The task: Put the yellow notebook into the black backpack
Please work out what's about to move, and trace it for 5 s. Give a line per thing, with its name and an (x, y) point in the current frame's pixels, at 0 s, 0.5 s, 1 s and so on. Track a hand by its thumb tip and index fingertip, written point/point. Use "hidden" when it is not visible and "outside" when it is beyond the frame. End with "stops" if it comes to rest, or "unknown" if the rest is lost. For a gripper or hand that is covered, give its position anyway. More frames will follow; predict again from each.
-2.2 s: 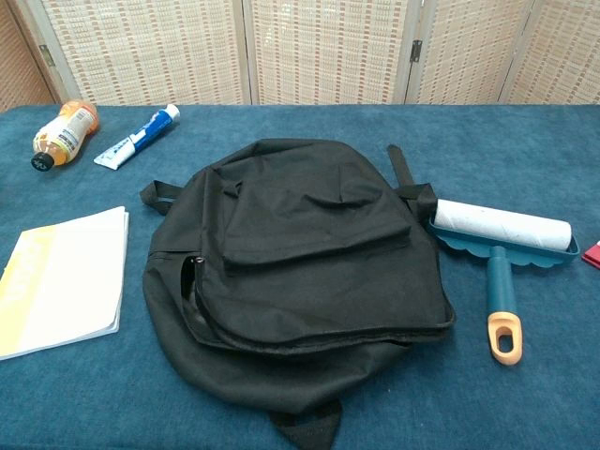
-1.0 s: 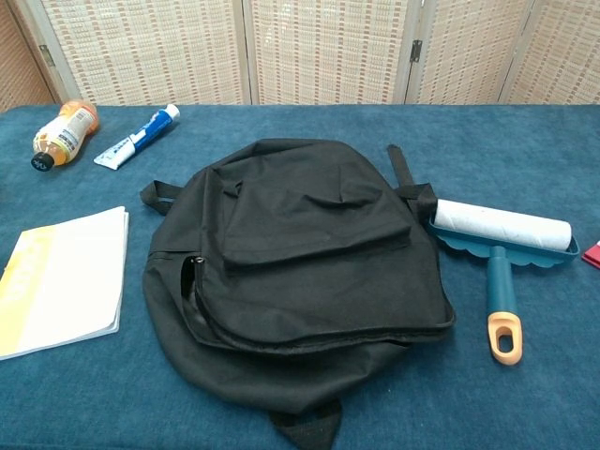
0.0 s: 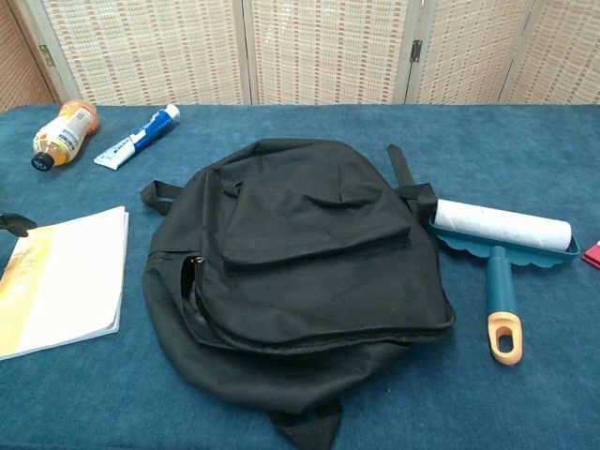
yellow and white notebook: (58, 281) (73, 277) (83, 273) (102, 269) (125, 262) (138, 256) (146, 255) (151, 246) (152, 239) (139, 229) (96, 201)
black backpack: (295, 274) (295, 274) (296, 274) (300, 273) (306, 271) stops
left robot hand: (0, 293)/(27, 235) (15, 291)/(43, 235) (30, 289)/(52, 240) (52, 282)/(74, 235) (80, 267)/(99, 220) (104, 251)/(127, 210) (119, 260)/(141, 219) (119, 247)/(132, 222) (116, 237)/(120, 225) (97, 223)/(98, 213) (44, 183)/(43, 177)

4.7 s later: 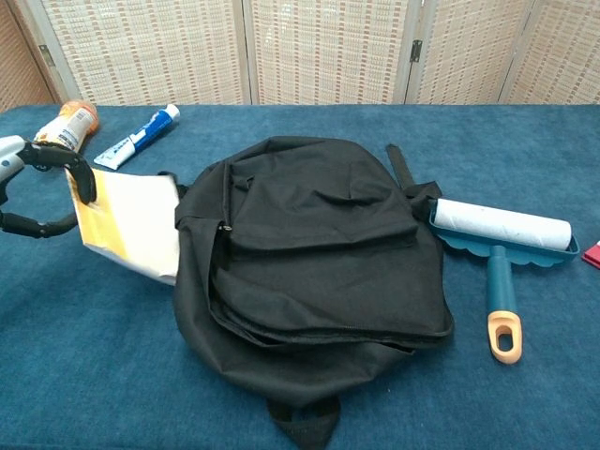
yellow and white notebook: (130, 223) (73, 186) (61, 172) (61, 171) (64, 170) (65, 174) (66, 174) (82, 178) (131, 183) (197, 208) (258, 224)
black backpack: (308, 268) (303, 269) (302, 269) (301, 269) (299, 267) (298, 268) (295, 268) (294, 262) (291, 249) (288, 242) (274, 231)
left robot hand: (84, 214)/(86, 203) (16, 163)/(14, 159) outside outside outside outside outside (14, 155)/(6, 145) (72, 165)/(58, 157) (140, 190)/(131, 181) (228, 216)/(228, 201)
right robot hand: outside (598, 211)/(572, 132) (490, 305)/(440, 226) (412, 350)/(357, 277) (403, 318)/(355, 255) (401, 308)/(353, 248) (360, 261)/(334, 248) (316, 158)/(305, 146) (277, 96)/(271, 80) (269, 83)/(261, 68) (226, 70)/(223, 53)

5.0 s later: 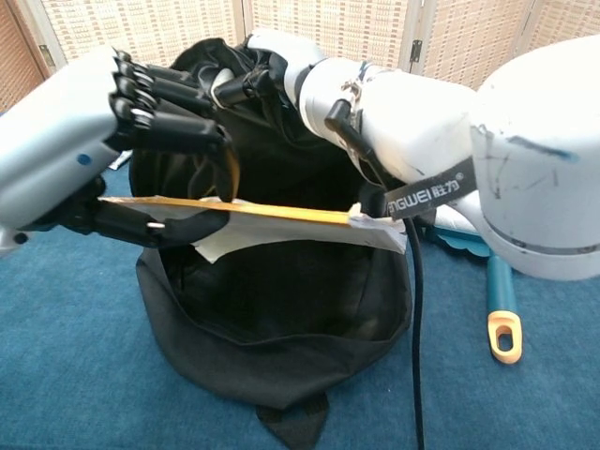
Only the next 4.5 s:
yellow and white notebook: (258, 224) (281, 240) (297, 243) (263, 239) (255, 232) (261, 240) (263, 245) (263, 247) hidden hidden
black backpack: (274, 231) (264, 221) (260, 217) (255, 217) (247, 215) (249, 215) (254, 222) (261, 248) (268, 257) (268, 257)
left robot hand: (228, 216)/(228, 201) (249, 244)/(253, 239) (242, 247)/(249, 244) (212, 237)/(214, 230) (204, 228)/(210, 219) (195, 241)/(212, 191) (151, 234)/(153, 183) (67, 216)/(53, 177) (13, 201)/(0, 167) outside
right robot hand: (226, 70)/(223, 53) (214, 66)/(212, 48) (207, 63)/(206, 44) (212, 65)/(211, 47) (213, 64)/(211, 45) (232, 61)/(231, 43) (246, 75)/(242, 56) (231, 139)/(209, 102) (335, 142)/(307, 51) (598, 131)/(577, 37)

